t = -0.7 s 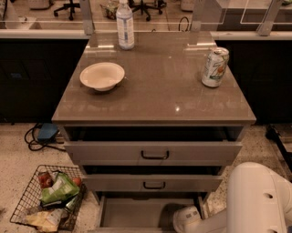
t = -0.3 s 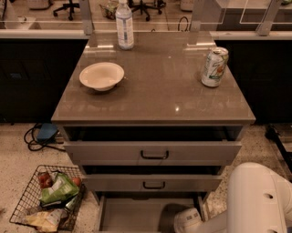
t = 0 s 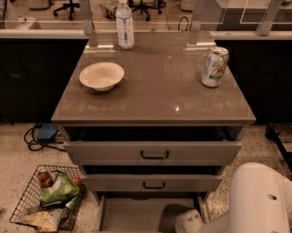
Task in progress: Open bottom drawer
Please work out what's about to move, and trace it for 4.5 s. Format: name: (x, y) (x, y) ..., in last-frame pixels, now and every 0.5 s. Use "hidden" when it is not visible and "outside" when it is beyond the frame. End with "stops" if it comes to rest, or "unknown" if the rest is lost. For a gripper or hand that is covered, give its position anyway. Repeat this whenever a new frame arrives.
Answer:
gray drawer: (150, 217) (150, 221) (150, 224) stops

